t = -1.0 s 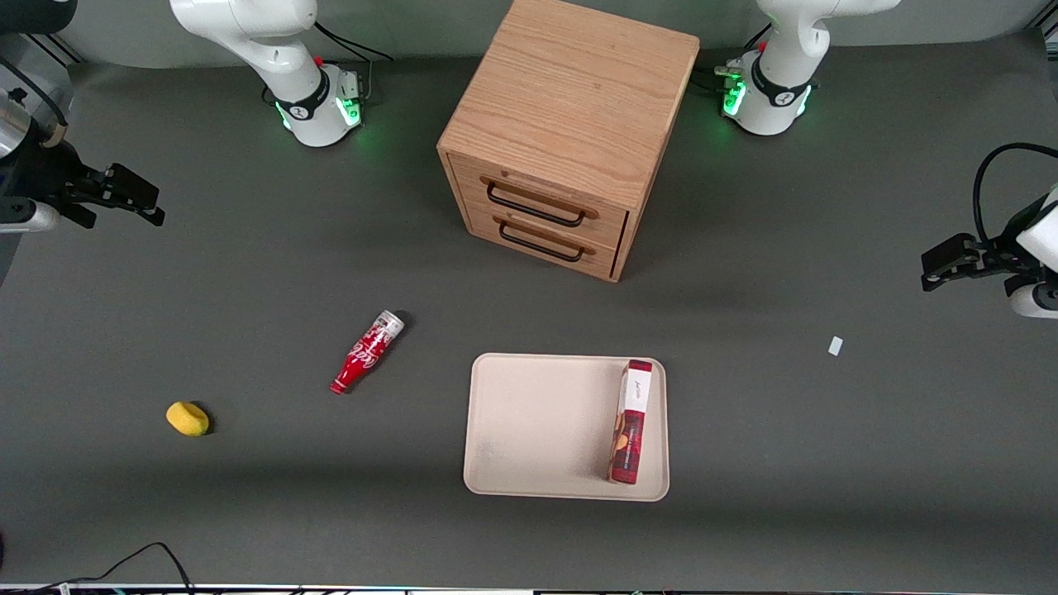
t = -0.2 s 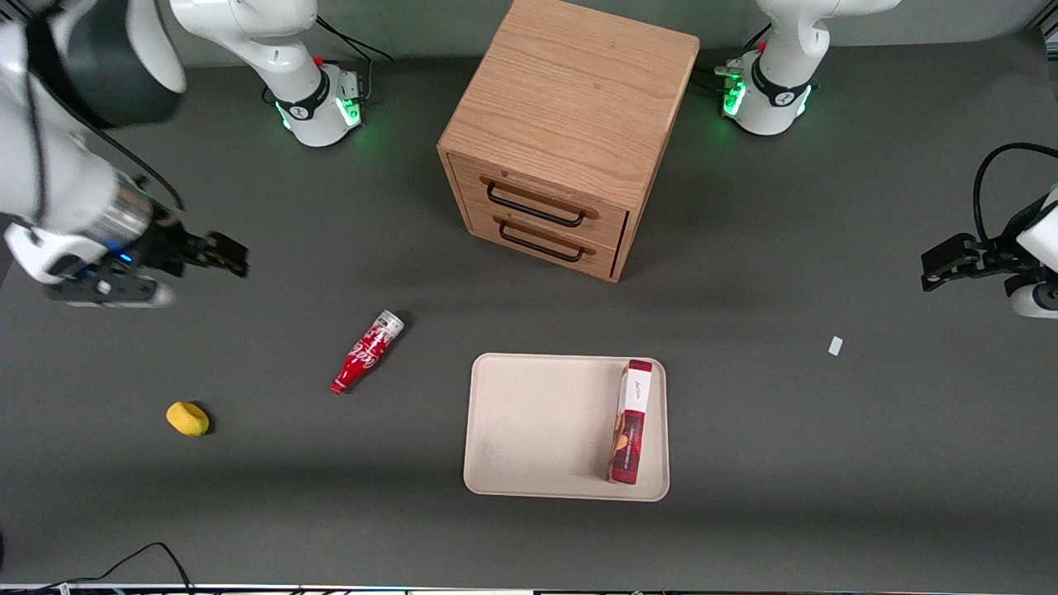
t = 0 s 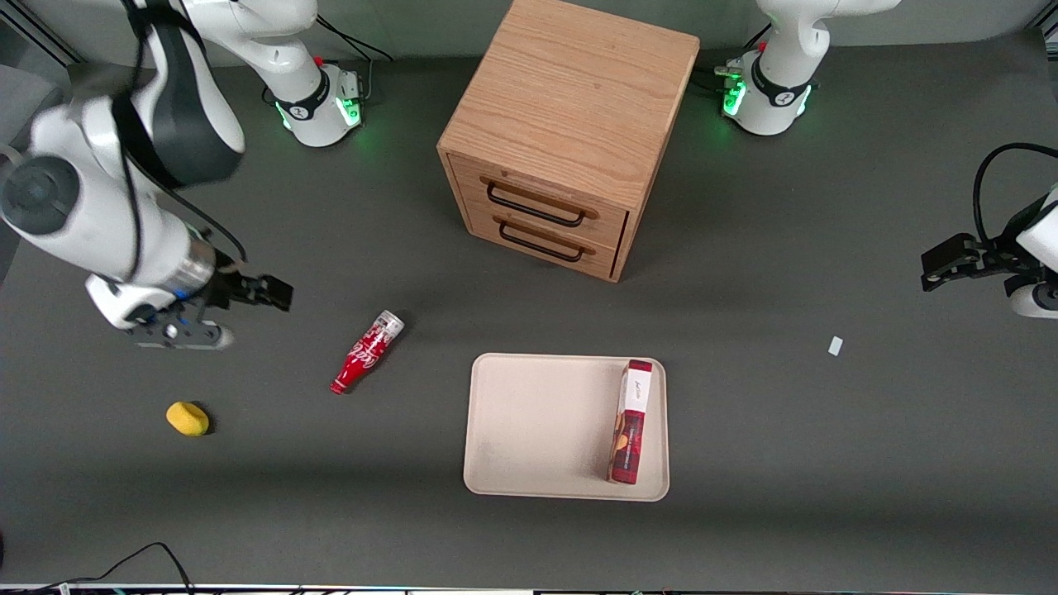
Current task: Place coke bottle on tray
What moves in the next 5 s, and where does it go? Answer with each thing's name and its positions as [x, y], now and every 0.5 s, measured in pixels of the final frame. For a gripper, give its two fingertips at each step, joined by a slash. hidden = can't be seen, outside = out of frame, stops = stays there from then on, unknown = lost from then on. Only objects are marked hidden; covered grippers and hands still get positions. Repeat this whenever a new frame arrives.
red coke bottle: [369, 350] [369, 350] [369, 350] [369, 350] [373, 362] [378, 377] [425, 410] [487, 415] stops
gripper: [232, 305]/[287, 307] [326, 328]/[365, 351] [352, 332]/[383, 359] [357, 335]/[384, 358] [362, 349]/[379, 363] [371, 370]/[394, 384] [412, 409]/[442, 409] [479, 415]/[505, 413] [480, 413]/[505, 411] [469, 416]/[509, 413] [467, 419]/[509, 416]

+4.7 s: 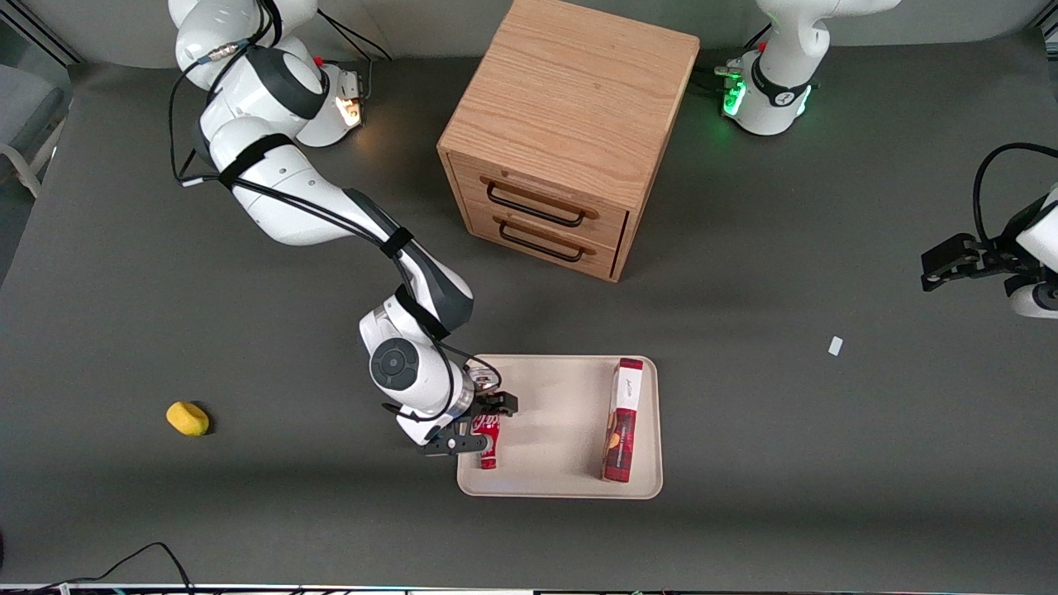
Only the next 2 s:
gripper: [467, 417]/[509, 413] [462, 424]/[507, 420] [349, 393]/[403, 392] [216, 344]/[276, 346] [135, 279]/[193, 283]

